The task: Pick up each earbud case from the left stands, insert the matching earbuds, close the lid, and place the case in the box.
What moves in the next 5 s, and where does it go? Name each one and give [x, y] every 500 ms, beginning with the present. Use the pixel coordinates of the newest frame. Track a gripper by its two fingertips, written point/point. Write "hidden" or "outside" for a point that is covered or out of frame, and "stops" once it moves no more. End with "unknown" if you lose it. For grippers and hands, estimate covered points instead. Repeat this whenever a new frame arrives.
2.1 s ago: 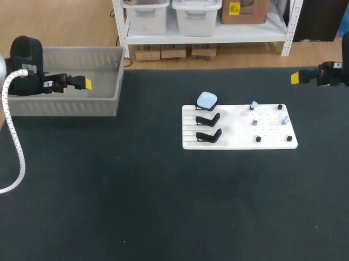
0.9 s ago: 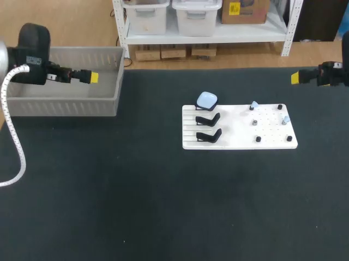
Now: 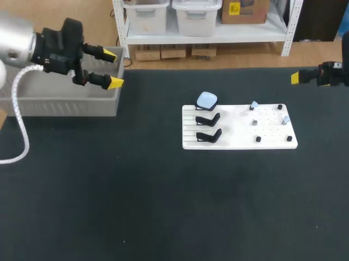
robot's left gripper: [115, 59]/[121, 82] [126, 60]/[127, 81] [138, 64]/[139, 87] [163, 73]/[163, 95] [175, 80]/[173, 101] [184, 87]/[181, 107] [191, 91]/[190, 108] [198, 96]/[197, 111] [199, 94]/[198, 110] [200, 96]/[199, 109] [202, 95]/[201, 106]

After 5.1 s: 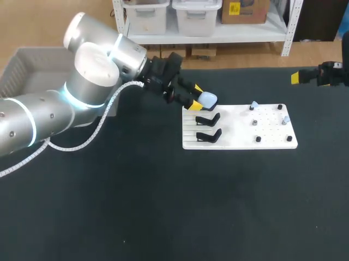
light blue earbud case: [207, 101] [207, 101] [207, 101] [208, 99] [208, 87] [208, 84] [209, 80] [207, 80] [206, 82] stops
robot's left gripper: [202, 95]/[201, 107] [204, 96]/[203, 106] [206, 97]/[205, 105] [206, 99]/[206, 104] [207, 87]/[207, 92] [205, 71]/[203, 77] [206, 75]/[205, 81] [208, 80]/[207, 87] stops
robot's right gripper: [293, 81]/[317, 83] [293, 81]/[317, 83] [293, 81]/[317, 83] [293, 81]/[317, 83] [293, 81]/[317, 83] [293, 81]/[317, 83] [293, 81]/[317, 83] [293, 81]/[317, 83] [293, 81]/[317, 83] [277, 87]/[301, 87] [248, 92]/[272, 90]

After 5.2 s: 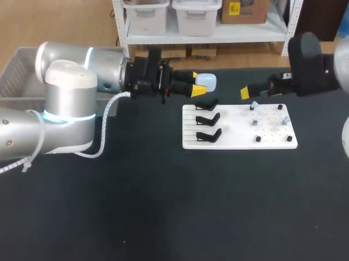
robot's right gripper: [244, 95]/[268, 93] [229, 98]/[255, 95] [214, 94]/[241, 92] [208, 91]/[234, 90] [208, 88]/[234, 88] [209, 82]/[235, 83] [219, 74]/[246, 69] [254, 94]/[284, 87] [279, 109]/[308, 101] [285, 119]/[304, 109] [281, 124]/[297, 115]

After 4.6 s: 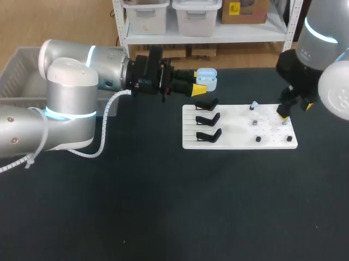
light blue earbud: [286, 120] [286, 120] [286, 120] [286, 120] [286, 120] [286, 120] [286, 120] [287, 120] [287, 119] [285, 114] [274, 108]
robot's right gripper: [284, 119]/[303, 109] [281, 124]/[295, 116] [282, 123]/[295, 116] [284, 123]/[295, 117] [284, 123]/[294, 117] [283, 123]/[292, 118] [283, 123]/[292, 118] [284, 123]/[292, 118] [285, 122]/[291, 119] [285, 115]/[290, 113] [268, 108]/[275, 108]

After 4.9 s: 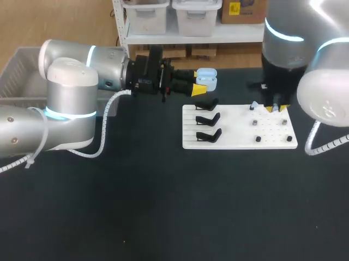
light blue earbud case: [206, 80] [206, 80] [206, 80] [206, 80] [206, 80] [208, 85] [211, 91] stops
light blue earbud: [275, 108] [270, 108] [262, 106] [244, 94] [233, 88] [232, 87] [227, 86] [222, 86] [216, 85] stops
robot's left gripper: [206, 81]/[206, 88] [207, 81]/[206, 88] [207, 81]/[206, 88] [206, 81]/[206, 88] [207, 81]/[206, 88] [209, 85]/[209, 92] [211, 93]/[211, 99] stops
robot's right gripper: [273, 110]/[280, 109] [262, 109]/[268, 109] [257, 105]/[264, 106] [243, 94]/[250, 96] [231, 89]/[238, 90] [231, 88]/[237, 89] [226, 86]/[232, 88] [223, 88]/[229, 90] [217, 86]/[223, 88] stops

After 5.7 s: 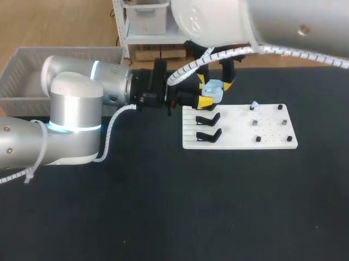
light blue earbud: [254, 105] [254, 105] [254, 105] [254, 105] [254, 105] [254, 105] [254, 105] [254, 104] [254, 101] [255, 98] [255, 96]
robot's right gripper: [209, 84]/[226, 90] [226, 78]/[253, 84] [249, 83]/[266, 88] [252, 96]/[267, 99] [252, 103]/[266, 106] [255, 104]/[266, 107] [253, 103]/[263, 106] [253, 105]/[261, 107] [252, 106]/[259, 108] [252, 103]/[258, 105] [249, 92]/[255, 94]

